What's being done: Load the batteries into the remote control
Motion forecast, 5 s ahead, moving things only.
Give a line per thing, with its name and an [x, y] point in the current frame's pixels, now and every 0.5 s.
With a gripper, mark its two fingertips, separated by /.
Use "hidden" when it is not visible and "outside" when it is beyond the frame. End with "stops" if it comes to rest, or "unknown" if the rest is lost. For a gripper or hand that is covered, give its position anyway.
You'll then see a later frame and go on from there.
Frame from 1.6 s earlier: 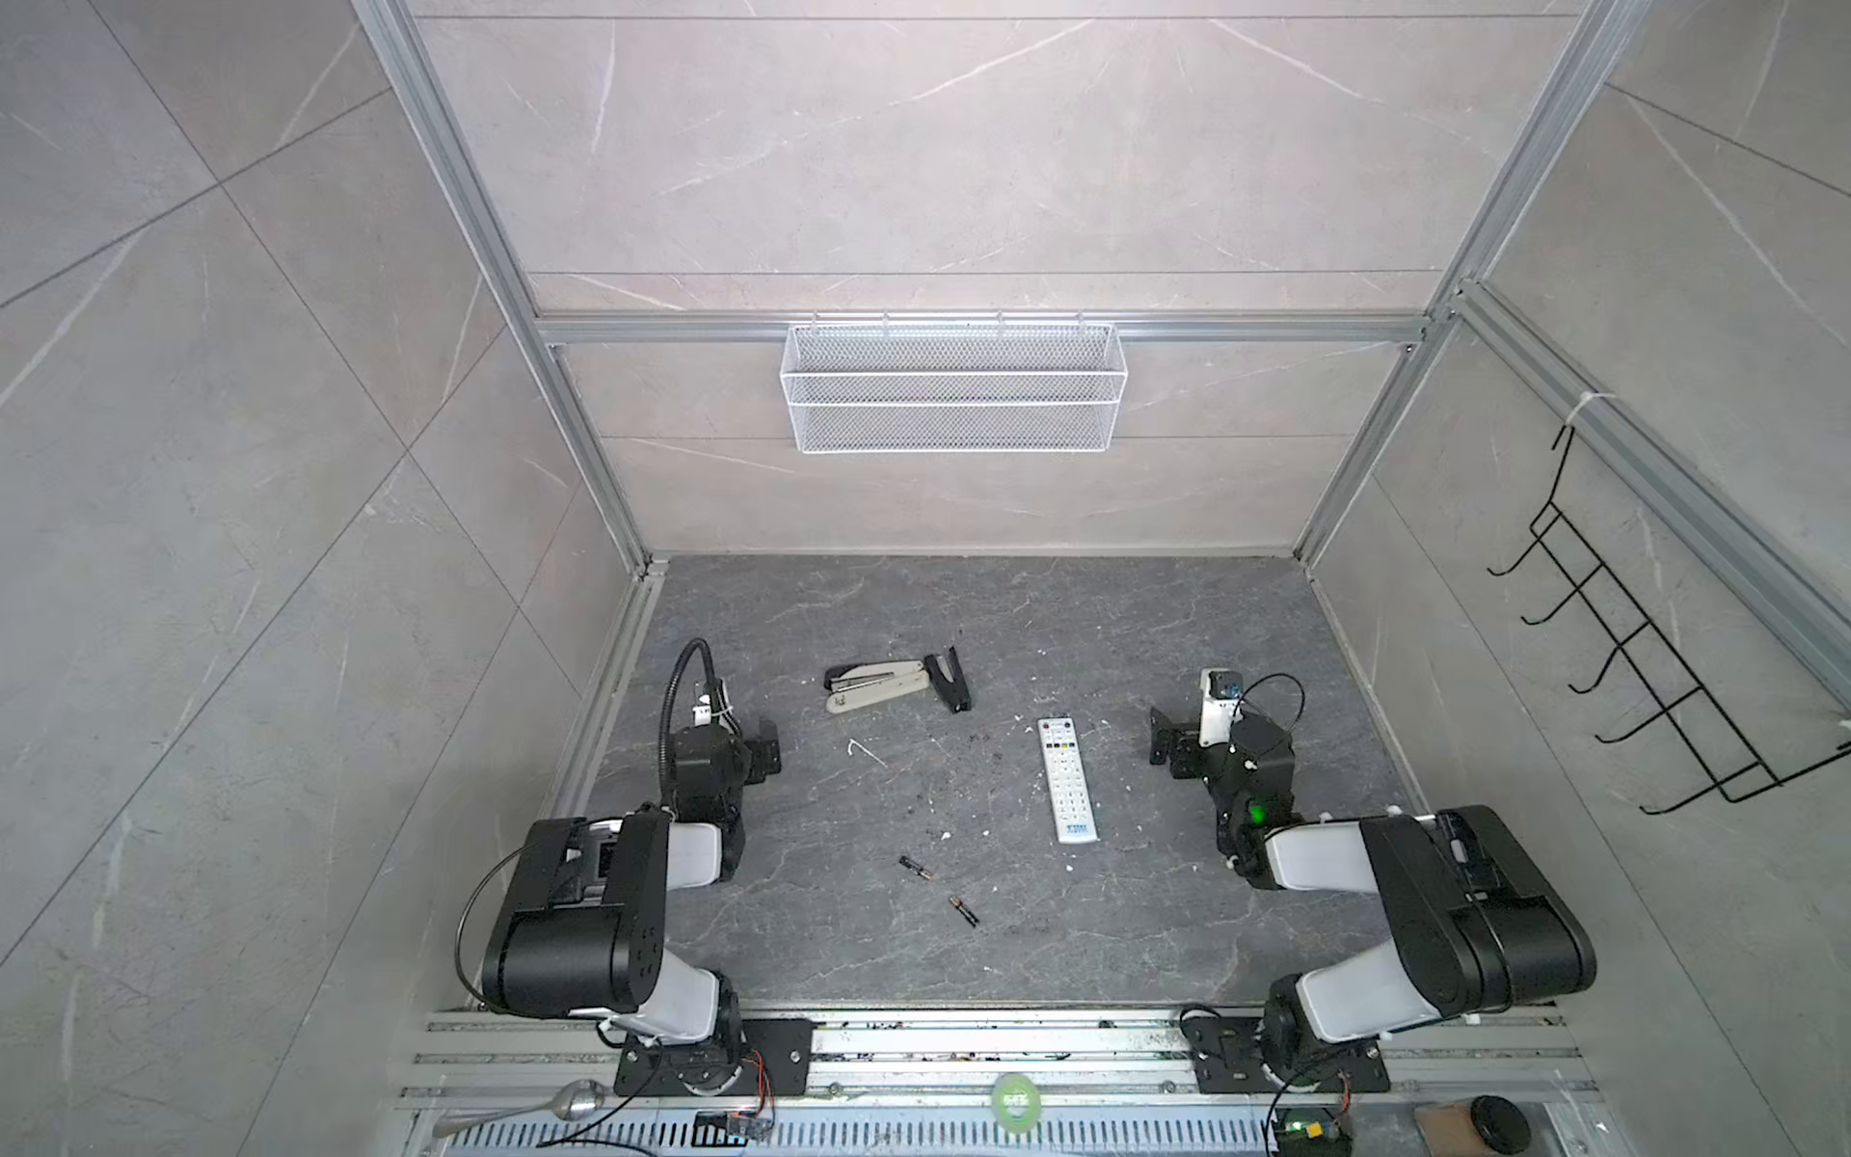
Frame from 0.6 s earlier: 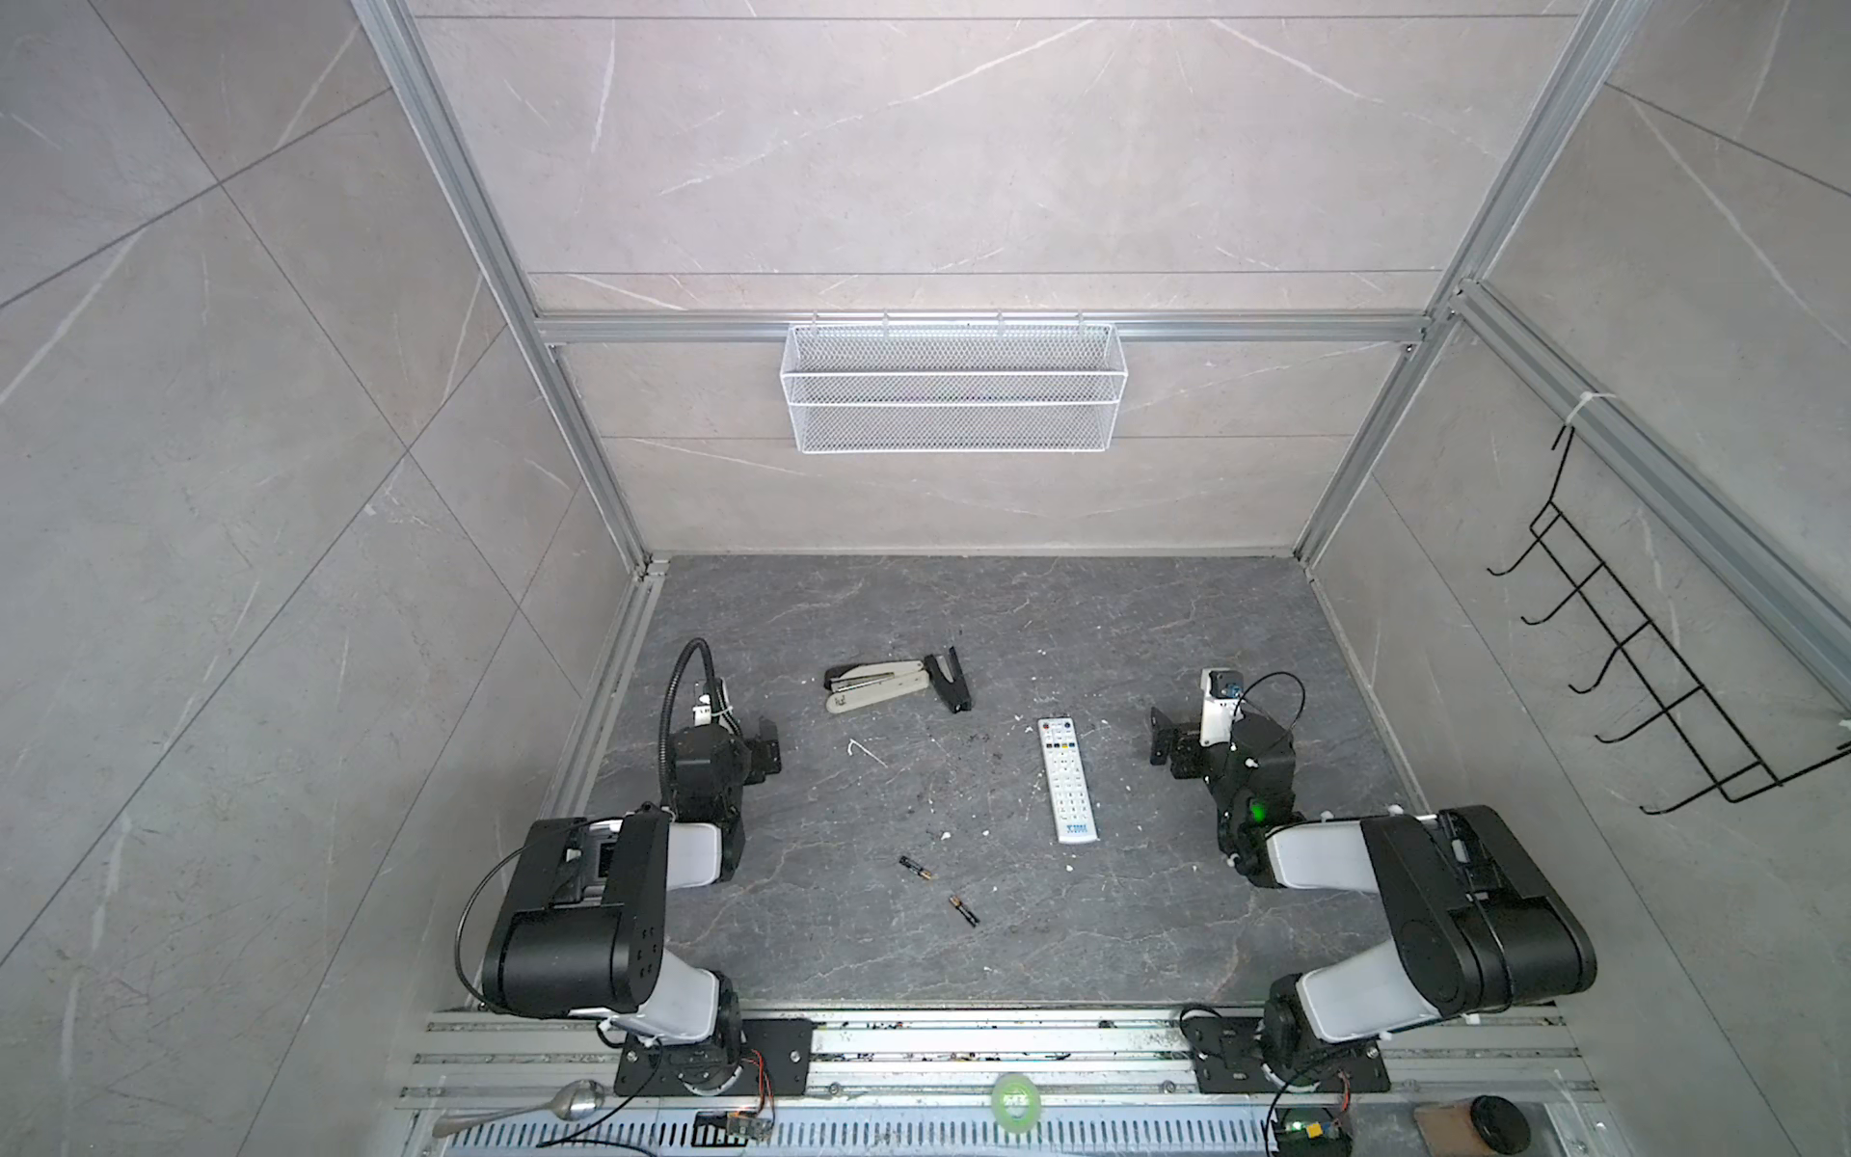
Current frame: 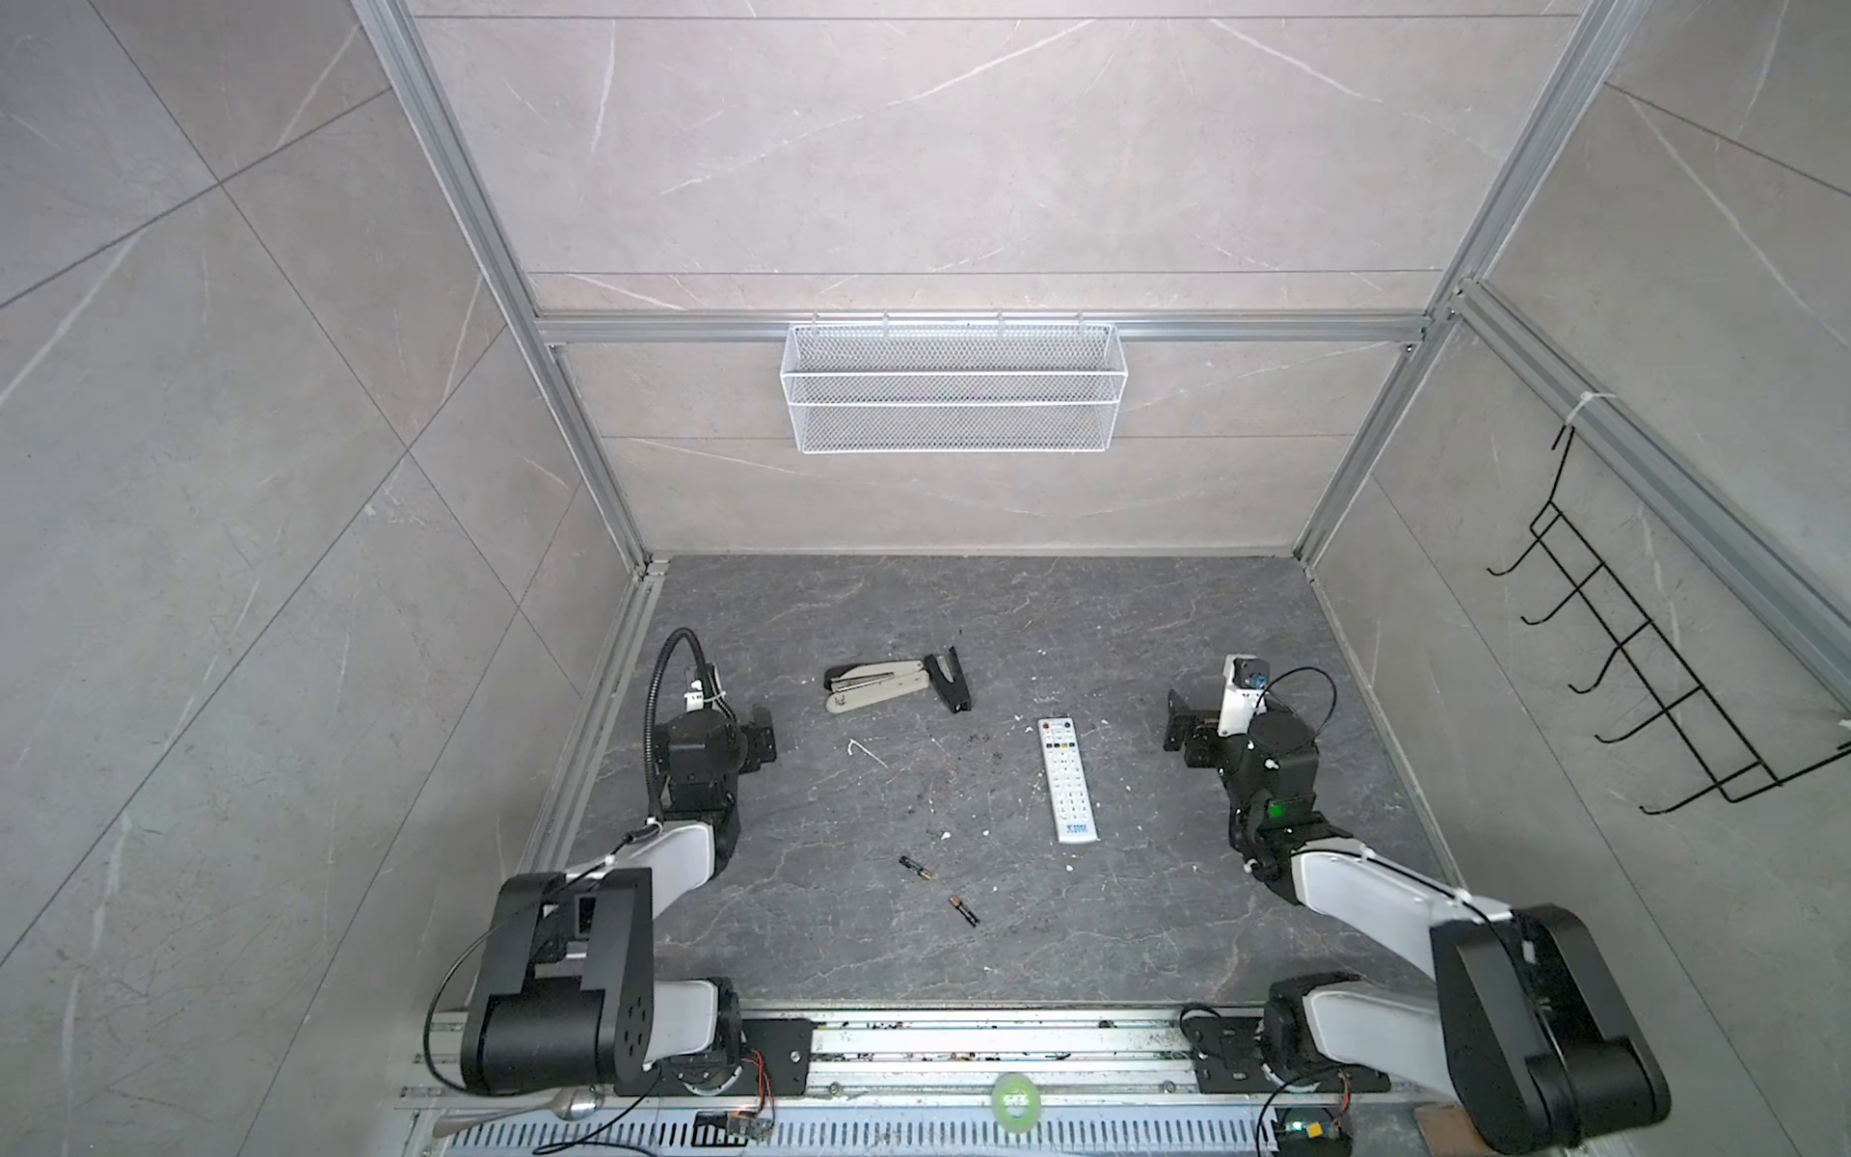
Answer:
white remote control: [1067, 781] [1067, 781] [1067, 781] [1067, 781] [1066, 781] [1059, 781] [1043, 769] [1022, 747] [1008, 753] stops
robot's left gripper: [683, 720]/[756, 708] [761, 719]/[832, 706] [882, 810]/[948, 817] [872, 816]/[940, 822] [865, 813]/[934, 818] [865, 810]/[933, 816] [878, 804]/[943, 817] [928, 785]/[980, 814] [970, 743]/[1004, 794] [986, 727]/[1010, 790] [995, 717]/[1012, 791]
robot's right gripper: [1172, 694]/[1243, 695] [1141, 716]/[1210, 719] [1058, 815]/[1122, 801] [1044, 827]/[1110, 808] [1049, 831]/[1099, 814] [1057, 831]/[1093, 820] [1059, 832]/[1092, 822] [1027, 806]/[1053, 794] [1030, 838]/[1041, 813] [1046, 847]/[1045, 814] [1048, 855]/[1043, 821]

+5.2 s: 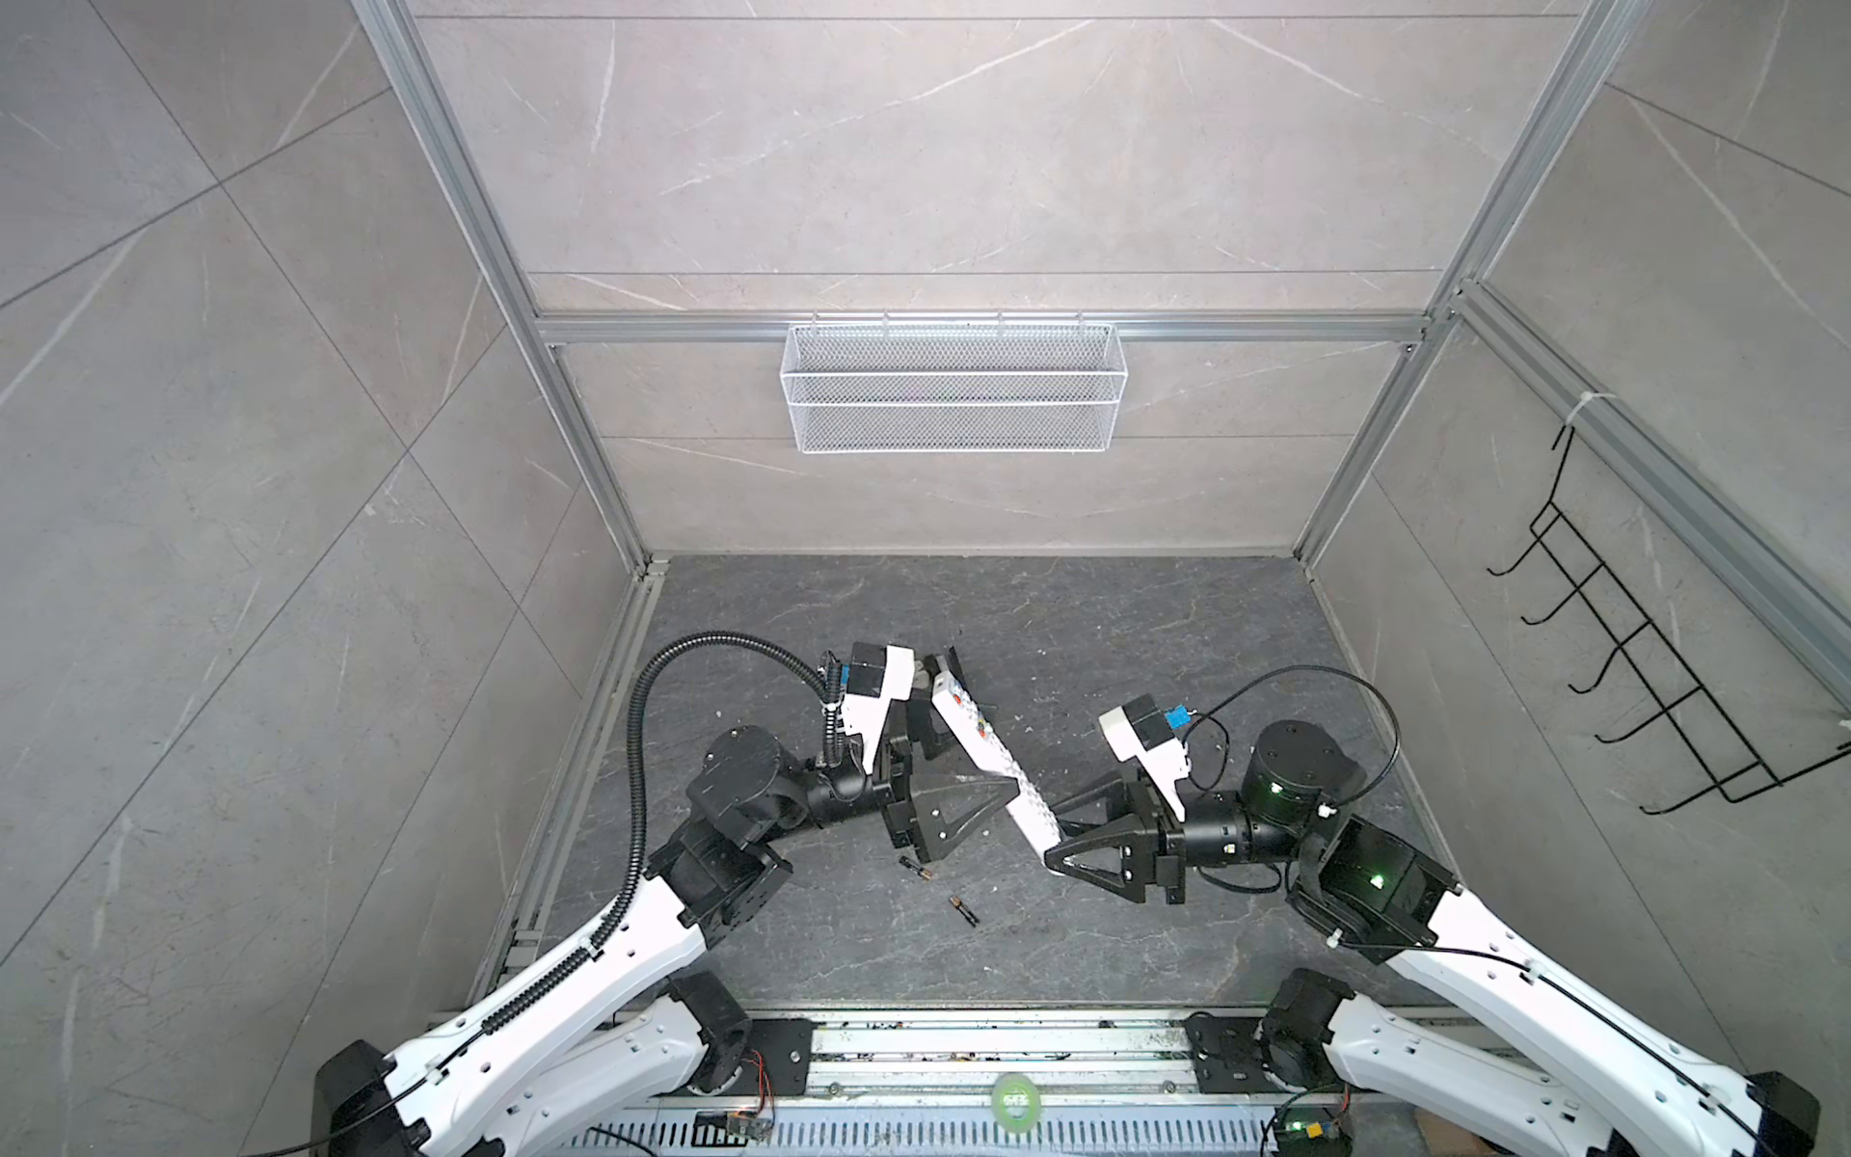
white remote control: [998, 767] [998, 764] [982, 738] [954, 736] [950, 738] [952, 739] [952, 740] [968, 757] [976, 778] stops
white battery cover: hidden hidden hidden [978, 781] [979, 779] [980, 779] [980, 781] [995, 802] [1002, 826] stops
robot's left gripper: [997, 714]/[1013, 786] [1007, 725]/[1014, 758] [990, 702]/[1009, 720] [933, 714]/[965, 708] [935, 721]/[966, 712] [939, 721]/[970, 711] [937, 723]/[980, 712] [933, 723]/[981, 754] [970, 734]/[996, 786] [982, 743]/[994, 773] [988, 754]/[992, 769]
robot's right gripper: [1044, 856]/[1038, 823] [1041, 857]/[1035, 823] [1044, 852]/[1050, 784] [990, 843]/[1026, 777] [960, 820]/[998, 765] [963, 798]/[980, 773] [968, 790]/[977, 776] [989, 800]/[996, 785] [996, 843]/[997, 826] stops

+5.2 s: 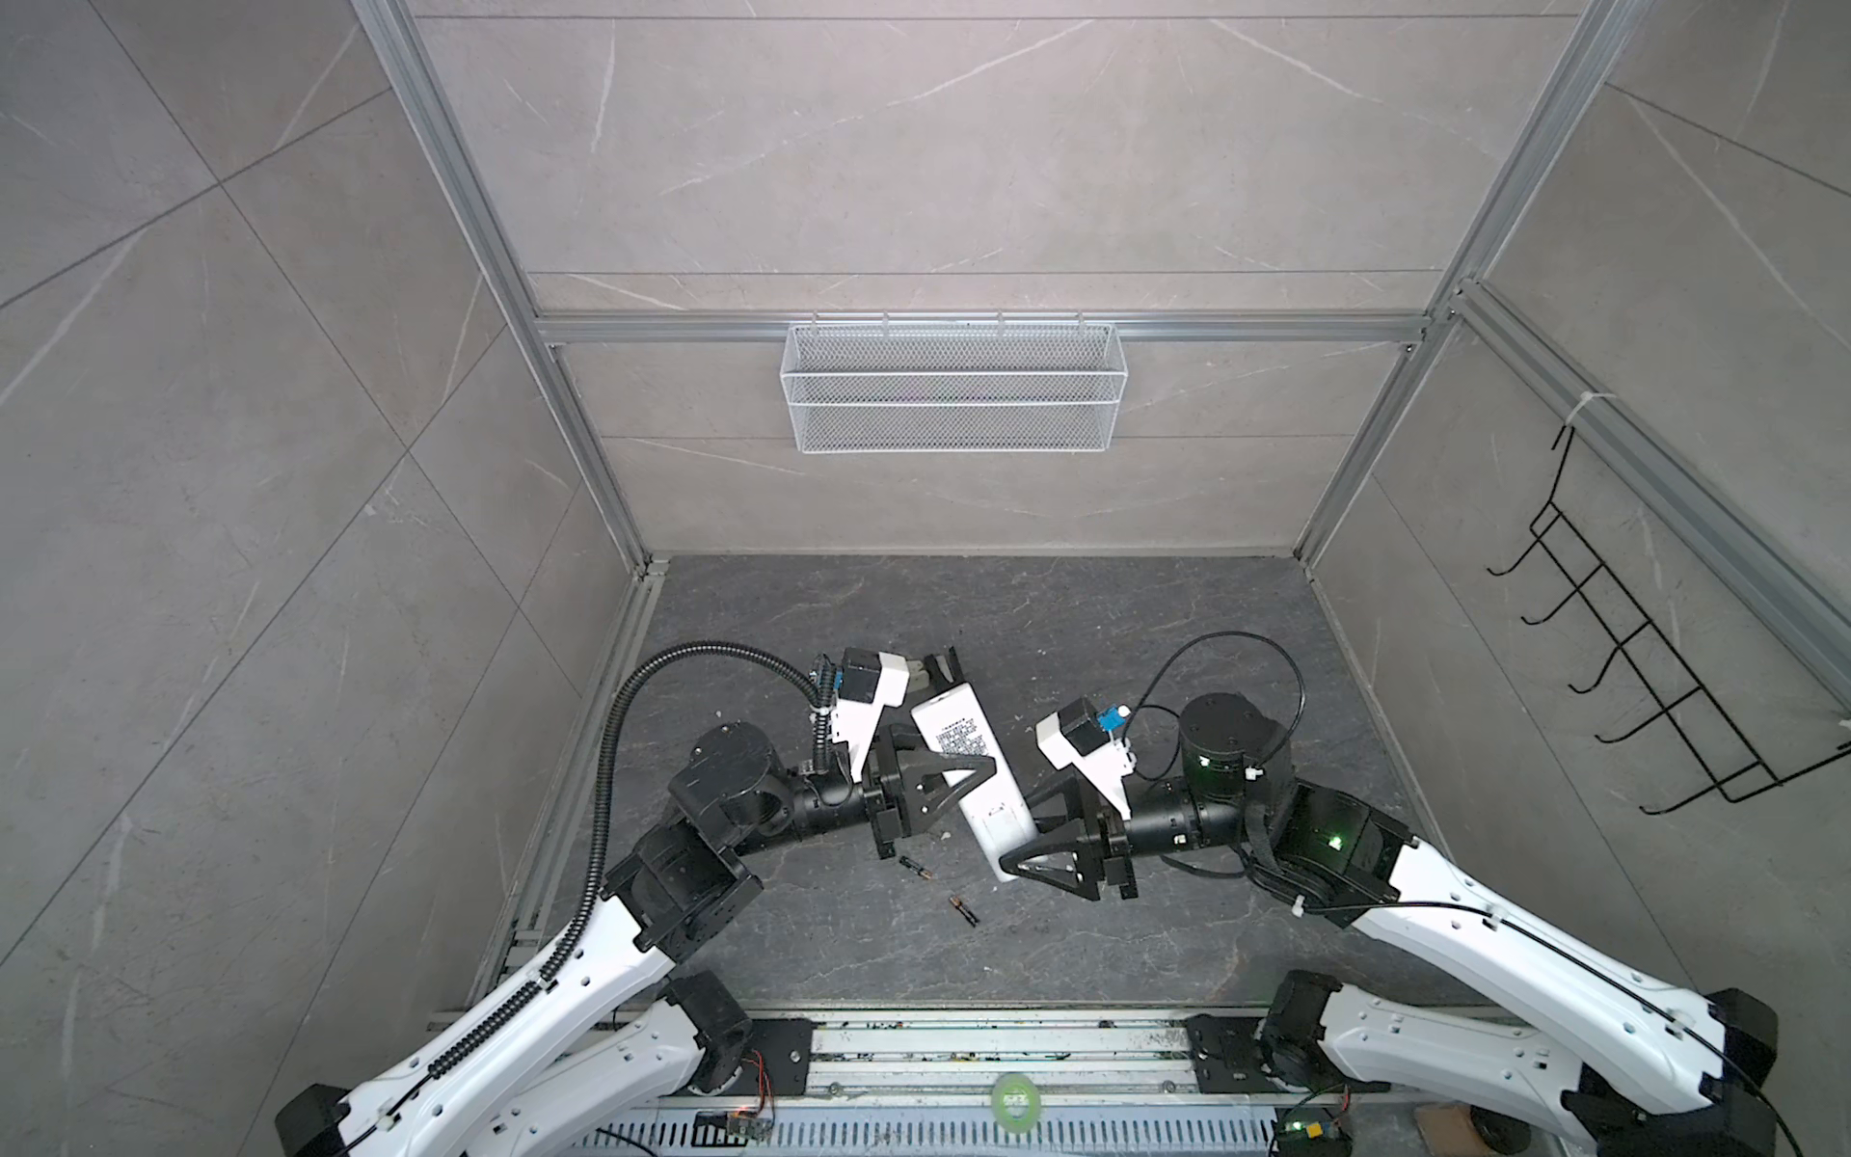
white remote control: [978, 781] [963, 769] [937, 787] [939, 807] [940, 816] [937, 816] [937, 816] [933, 821] [931, 829] [932, 841] [934, 853]
white battery cover: [1004, 830] [983, 819] [952, 839] [949, 859] [949, 868] [946, 868] [946, 868] [942, 873] [939, 881] [938, 893] [940, 905]
robot's left gripper: [985, 751]/[990, 764] [967, 739]/[976, 748] [941, 758]/[951, 761] [942, 779]/[950, 781] [946, 787]/[954, 788] [945, 787]/[953, 788] [945, 787]/[953, 788] [942, 790]/[950, 791] [938, 797]/[946, 798] [939, 806]/[947, 807] [940, 819]/[947, 819]
robot's right gripper: [1000, 863]/[999, 823] [1045, 860]/[1056, 786] [999, 916]/[994, 830] [955, 926]/[945, 843] [949, 907]/[942, 823] [948, 907]/[940, 824] [951, 910]/[944, 828] [949, 917]/[940, 834] [945, 927]/[934, 843] [944, 915]/[936, 856] [946, 921]/[937, 872]

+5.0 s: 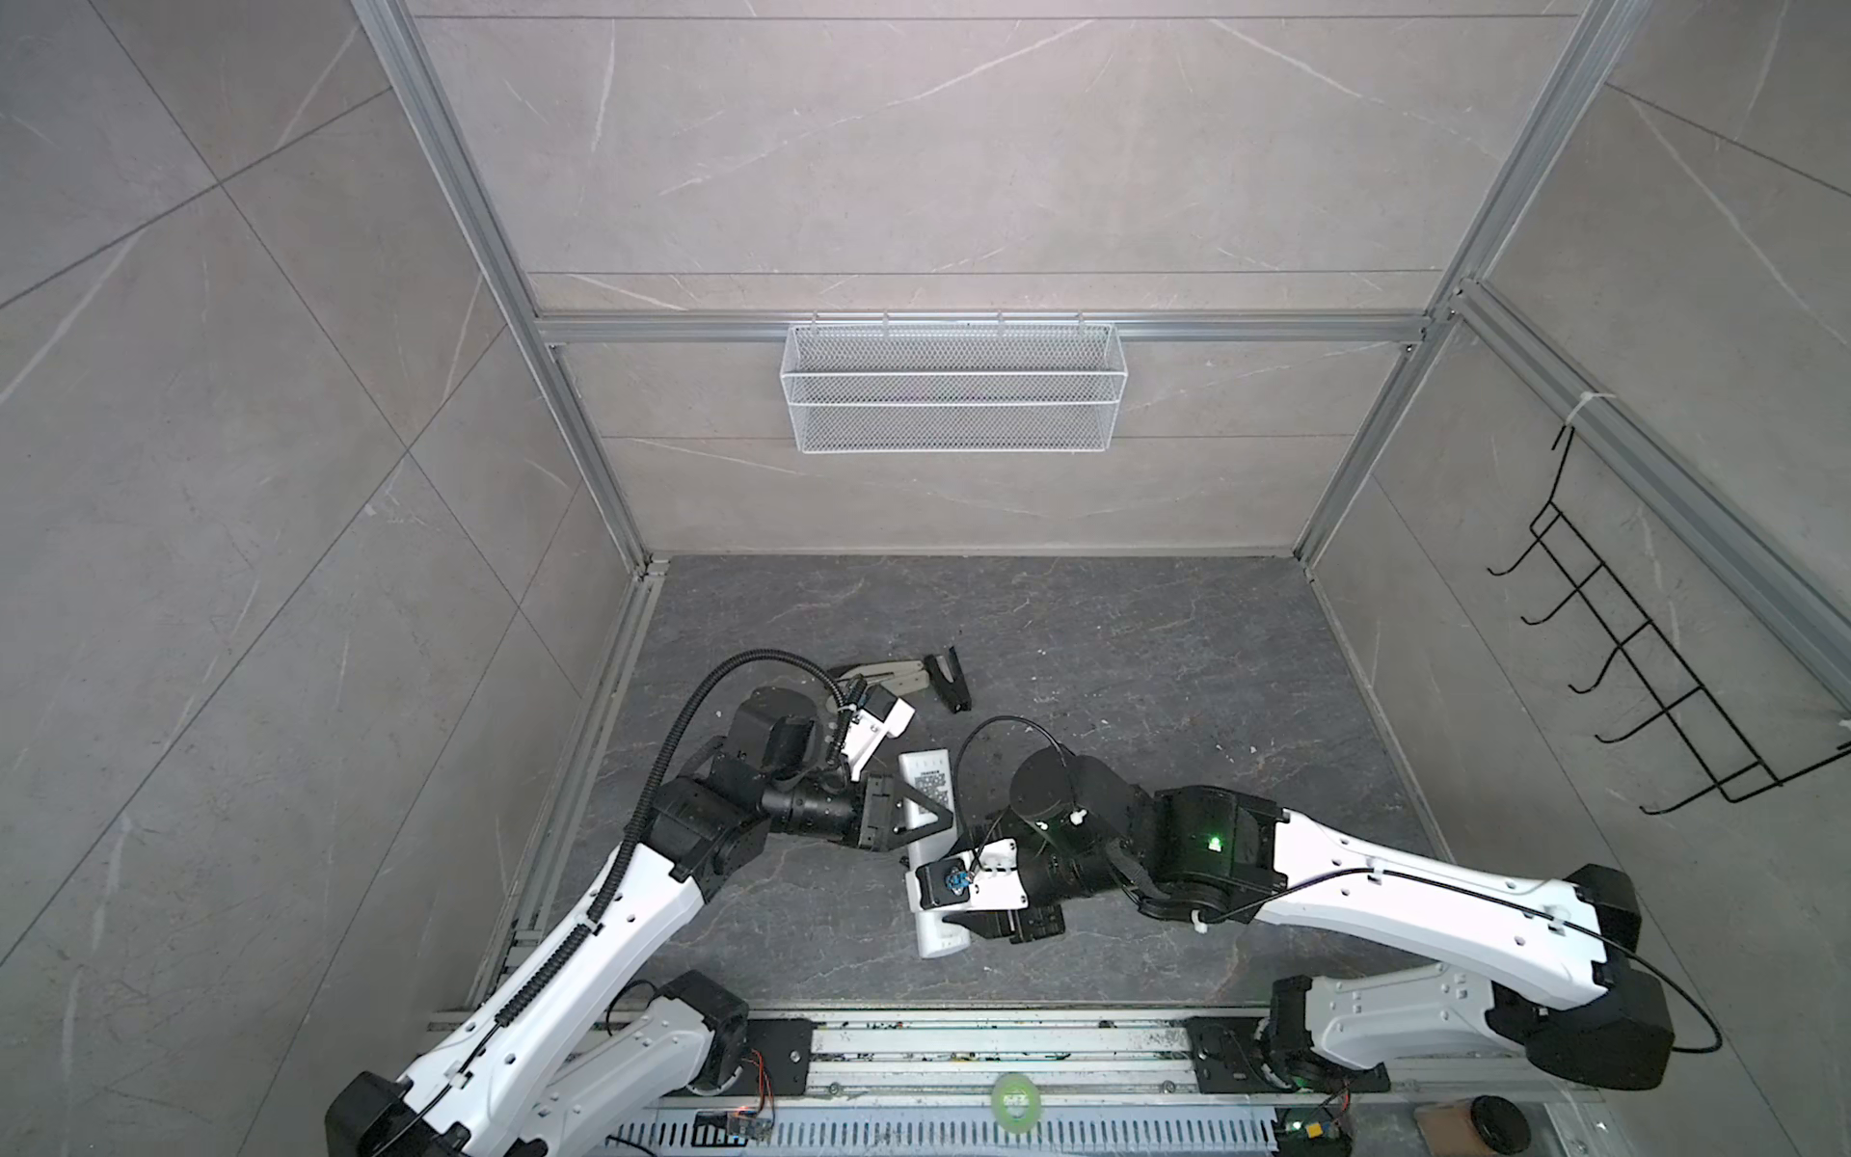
white remote control: [934, 853] [934, 856] [934, 853] [934, 848] [933, 842] [922, 828] [901, 808] stops
white battery cover: [940, 905] [940, 908] [940, 905] [940, 900] [940, 896] [931, 881] [913, 857] stops
robot's left gripper: [940, 819]/[947, 819] [939, 821]/[946, 822] [939, 821]/[946, 821] [940, 816]/[947, 817] [940, 811]/[948, 812] [931, 801]/[940, 801] [896, 774]/[908, 773] stops
robot's right gripper: [946, 921]/[937, 872] [946, 922]/[937, 875] [947, 921]/[938, 873] [949, 922]/[939, 867] [950, 928]/[939, 859] [948, 892]/[954, 812] [946, 843]/[988, 796] [909, 842]/[950, 808] [900, 847]/[935, 818] stops

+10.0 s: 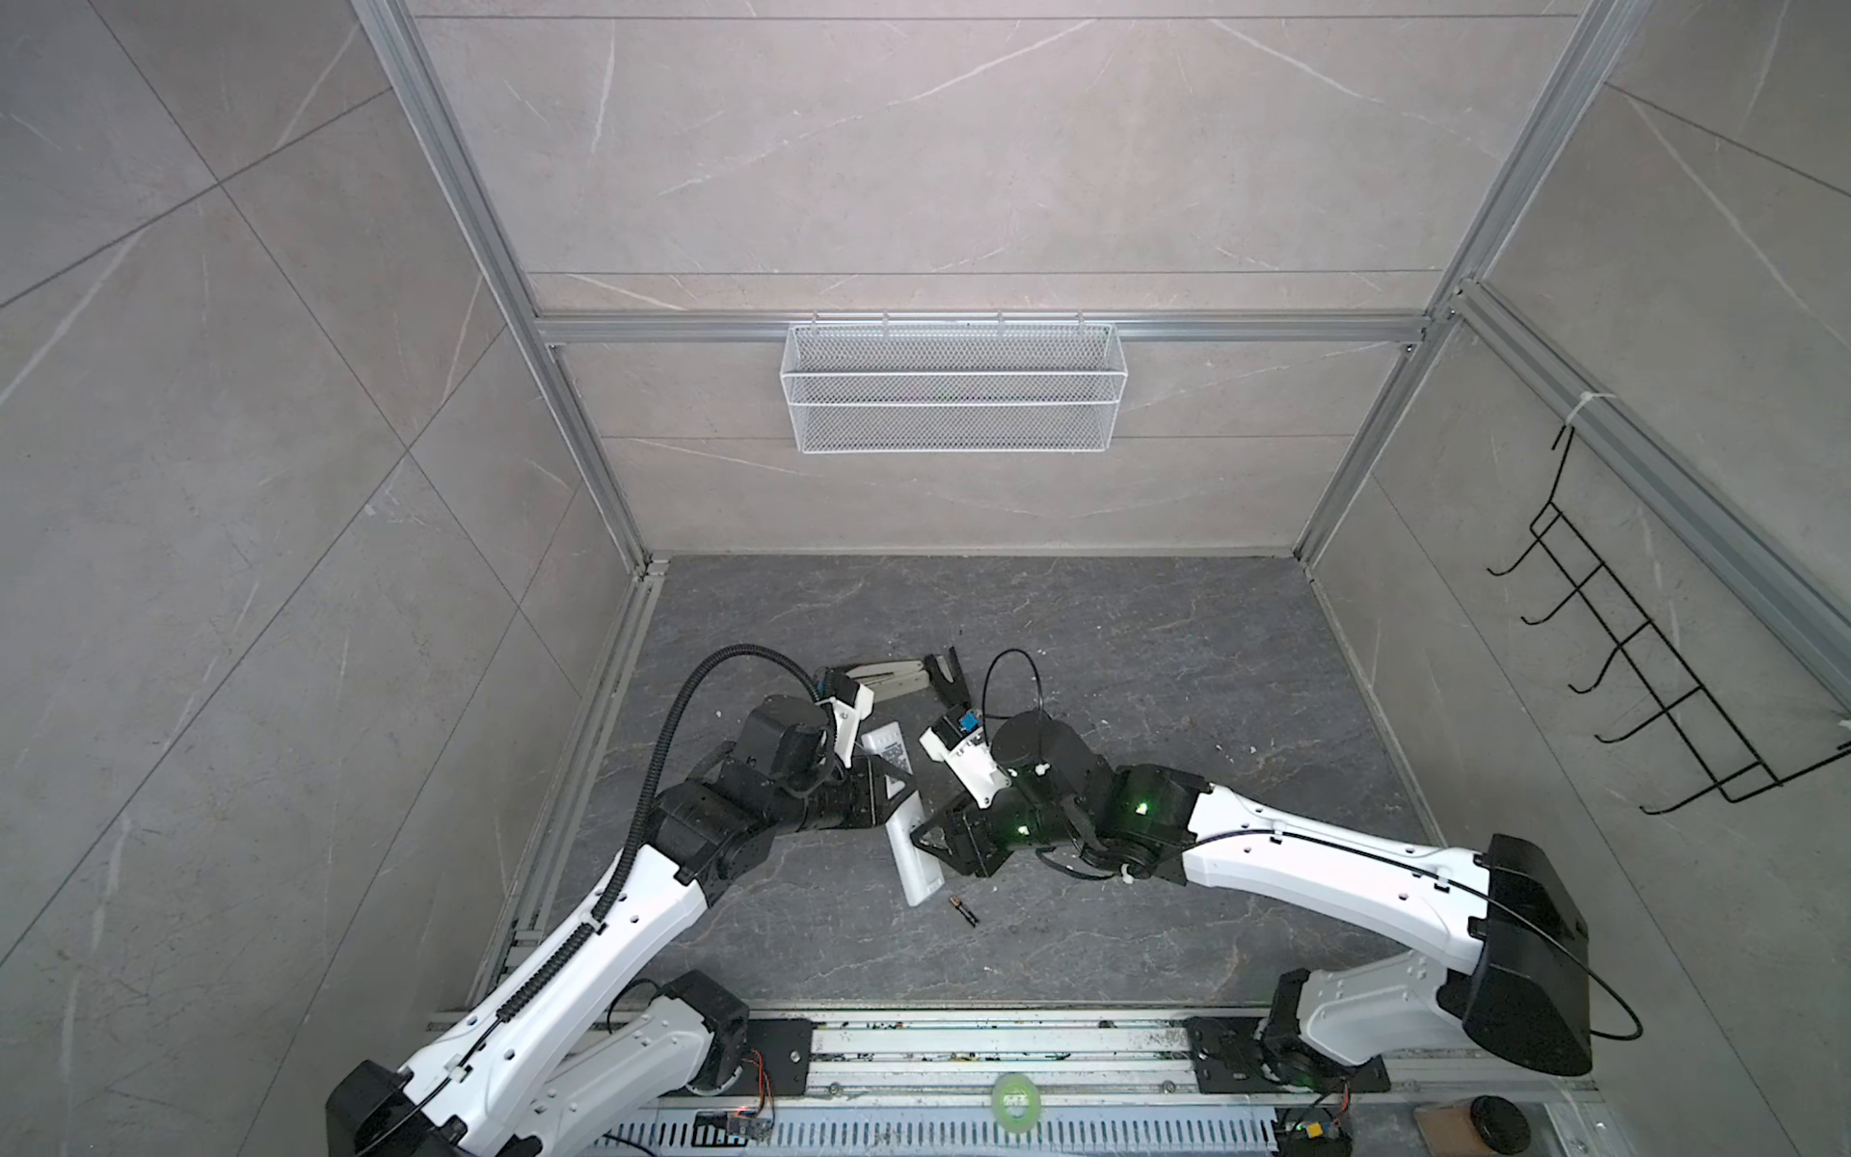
white remote control: [905, 813] [905, 813] [905, 810] [903, 812] [903, 813] [905, 813] [905, 813] [905, 813] [894, 810] [876, 819] [847, 830]
white battery cover: [917, 859] [917, 859] [917, 856] [915, 858] [916, 859] [920, 859] [925, 859] [952, 862] [1024, 917] stops
robot's left gripper: [901, 786]/[913, 785] [903, 787]/[915, 786] [906, 784]/[918, 783] [903, 785]/[915, 784] [902, 786]/[914, 785] [905, 786]/[917, 785] [905, 785]/[917, 784] [905, 786]/[917, 785] [890, 784]/[902, 782] [871, 791]/[883, 789] [841, 804]/[853, 801]
robot's right gripper: [913, 839]/[934, 821] [904, 846]/[940, 814] [905, 841]/[928, 822] [909, 838]/[926, 824] [911, 839]/[925, 826] [913, 838]/[927, 826] [918, 836]/[931, 824] [920, 830]/[933, 818] [941, 832]/[957, 818] [973, 852]/[1003, 826] [961, 894]/[981, 873]

